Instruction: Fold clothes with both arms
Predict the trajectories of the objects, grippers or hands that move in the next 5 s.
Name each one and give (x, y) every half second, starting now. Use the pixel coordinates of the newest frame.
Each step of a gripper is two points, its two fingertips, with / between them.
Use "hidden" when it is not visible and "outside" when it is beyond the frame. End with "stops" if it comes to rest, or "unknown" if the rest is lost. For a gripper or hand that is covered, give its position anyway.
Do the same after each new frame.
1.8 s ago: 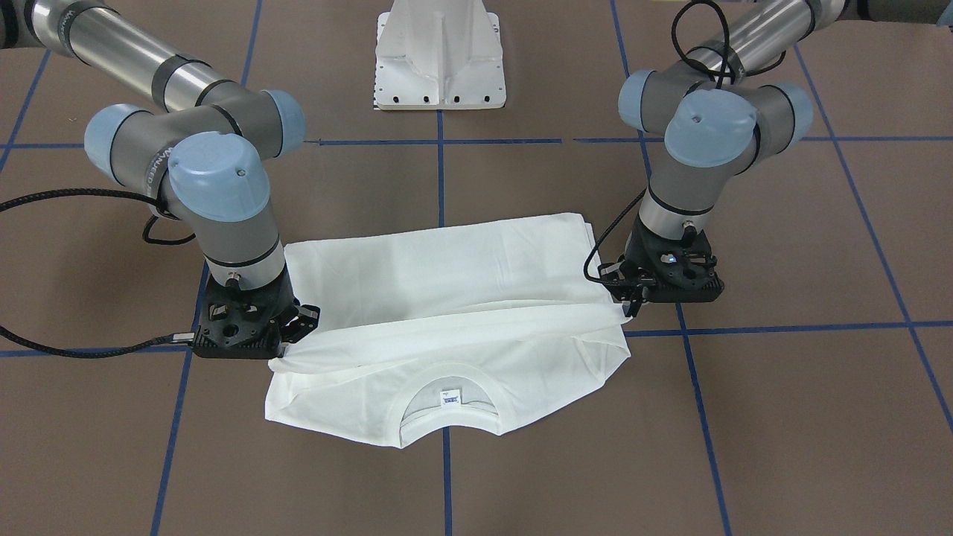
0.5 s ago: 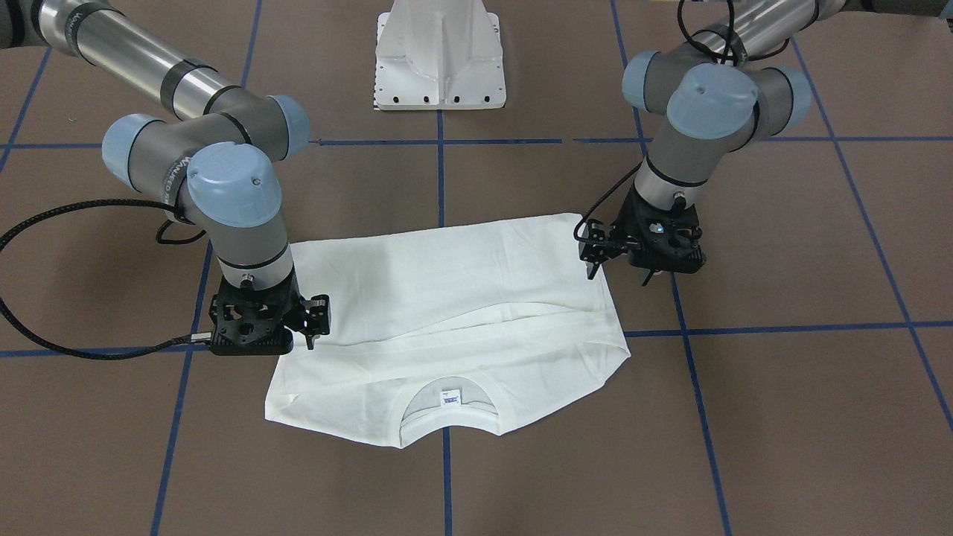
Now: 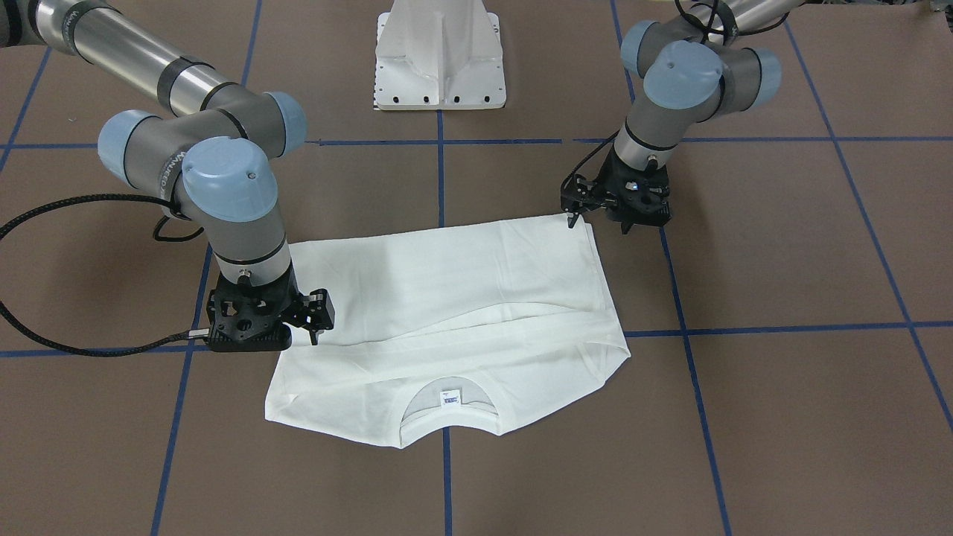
white t-shirt: (448, 323) (448, 323) (448, 323) (472, 327) (508, 337) (554, 354) (585, 366) stops
robot's left gripper: (621, 231)/(572, 225) (591, 223)/(560, 220) (574, 221)/(571, 221) (598, 234)/(597, 234) (695, 306)/(694, 306) (755, 404)/(754, 404) (771, 400)/(747, 396) (787, 382)/(726, 371) (781, 378)/(722, 368) stops
robot's right gripper: (313, 340)/(250, 342) (312, 339)/(249, 341) (313, 339)/(250, 340) (313, 338)/(251, 340) (317, 336)/(254, 338) (322, 333)/(260, 335) (345, 323)/(284, 325) (422, 333)/(365, 331) (468, 349)/(416, 350) (477, 353)/(433, 355) (474, 356)/(435, 358)

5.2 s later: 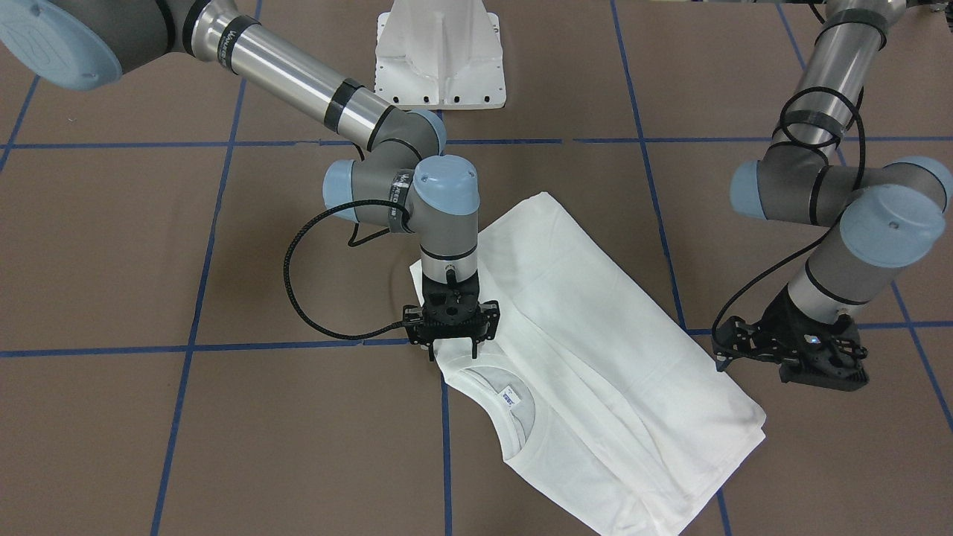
white t-shirt: (585, 366) (585, 366) (585, 366) (557, 357) (506, 341) (455, 324) (433, 317) stops
robot's right gripper: (472, 356)/(433, 358) (469, 357)/(432, 359) (454, 360)/(451, 360) (411, 334)/(410, 334) (347, 261)/(345, 262) (336, 231)/(334, 231) (349, 228)/(324, 229) (385, 260)/(330, 258) (434, 317)/(378, 312) (445, 337)/(391, 333) (436, 338)/(382, 336)

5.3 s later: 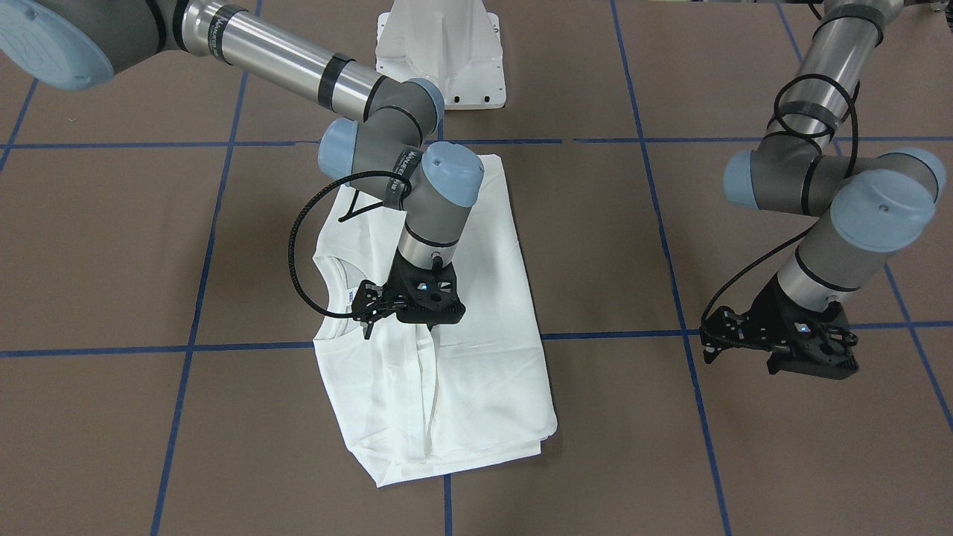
robot's right gripper: (422, 337)/(369, 336) (373, 341)/(320, 344) (314, 347)/(257, 354) (349, 319)/(291, 326) (391, 256)/(337, 253) (393, 219)/(342, 212) (394, 226)/(344, 219) (385, 235)/(334, 227) (370, 237)/(320, 229) (324, 218)/(274, 208) (298, 204)/(247, 195)

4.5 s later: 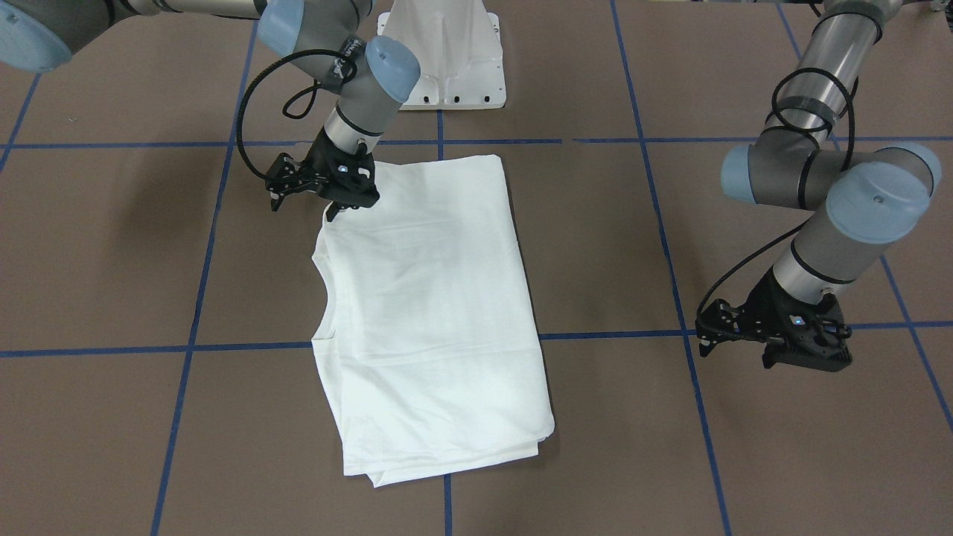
robot's left gripper: (762, 364)/(704, 352) (762, 364)/(703, 352) (733, 321)/(678, 309) (645, 228)/(597, 218) (570, 185)/(526, 181) (531, 167)/(487, 167) (515, 174)/(482, 175) (501, 176)/(492, 176) (494, 172)/(494, 172) stops
robot's right gripper: (327, 219)/(276, 209) (298, 204)/(246, 195) (330, 192)/(274, 190) (335, 177)/(278, 180) (325, 180)/(270, 184) (323, 182)/(269, 187) (322, 185)/(268, 189) (322, 187)/(268, 190) (327, 189)/(275, 189) (361, 184)/(319, 172) (366, 182)/(336, 162)

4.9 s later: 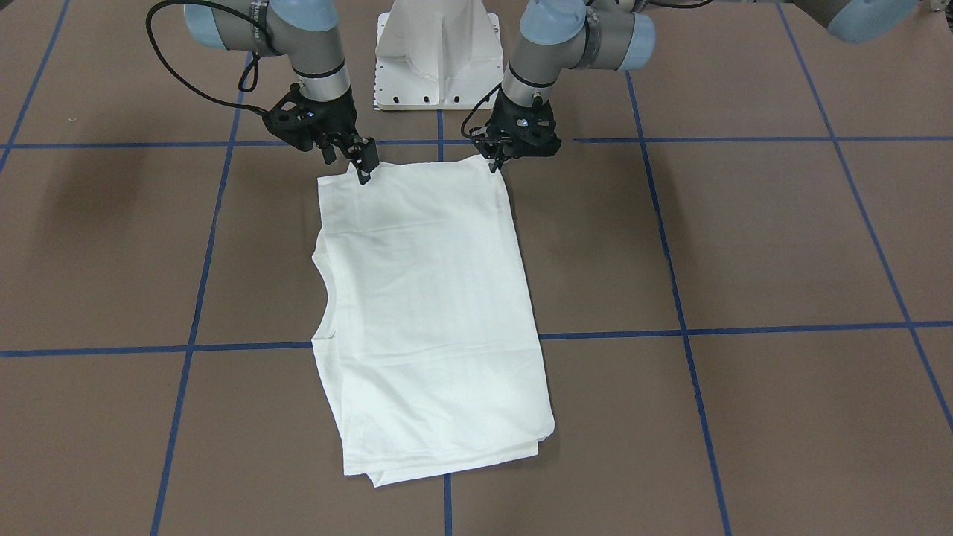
white t-shirt: (430, 317) (430, 317) (430, 317) (430, 317) (430, 317) (430, 317) (428, 288) (423, 238) (425, 241) (428, 248) (430, 257)
robot's left gripper: (494, 171)/(493, 171) (494, 171)/(493, 171) (494, 170)/(493, 170) (493, 170)/(493, 170) (493, 170)/(492, 170) (493, 170)/(492, 170) (491, 160)/(490, 160) (492, 103)/(491, 103) (508, 76)/(507, 76) (525, 140)/(524, 140) (533, 212)/(532, 212)
robot's right gripper: (365, 182)/(333, 164) (369, 180)/(344, 159) (370, 180)/(347, 159) (370, 183)/(348, 162) (371, 185)/(350, 165) (366, 177)/(362, 174) (367, 167)/(364, 165) (367, 94)/(364, 91) (372, 62)/(368, 60) (365, 129)/(361, 128) (368, 208)/(364, 206)

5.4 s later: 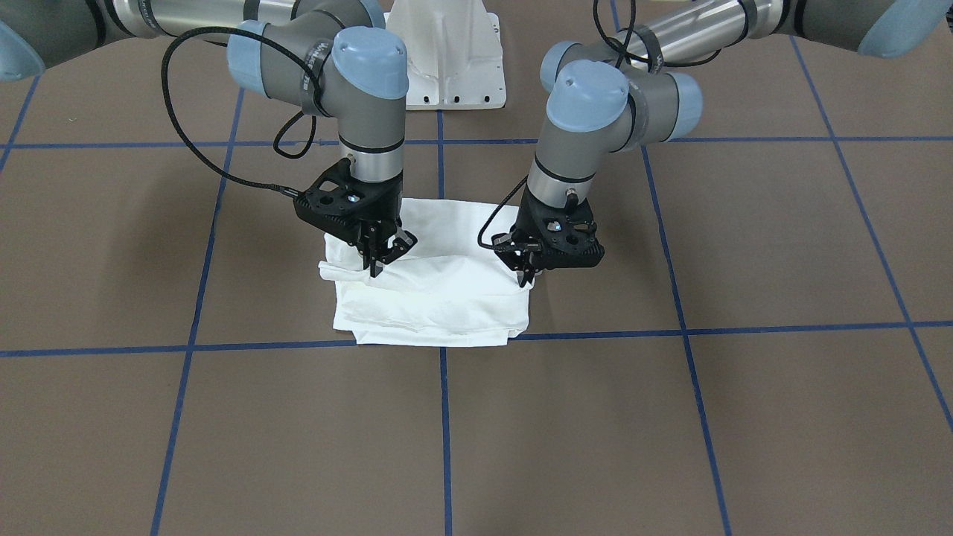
robot's left gripper: (524, 282)/(523, 282) (516, 314)/(515, 314) (529, 309)/(505, 308) (538, 273)/(487, 269) (532, 308)/(482, 310) (567, 368)/(514, 378) (566, 368)/(511, 377) (582, 342)/(526, 344) (584, 339)/(528, 340) (587, 335)/(531, 334) (659, 281)/(603, 268)
robot's right gripper: (375, 272)/(371, 270) (371, 297)/(367, 295) (378, 304)/(351, 293) (379, 301)/(326, 282) (378, 299)/(325, 281) (375, 300)/(322, 282) (375, 298)/(323, 282) (379, 290)/(328, 278) (345, 294)/(292, 283) (305, 297)/(247, 290) (201, 265)/(133, 267)

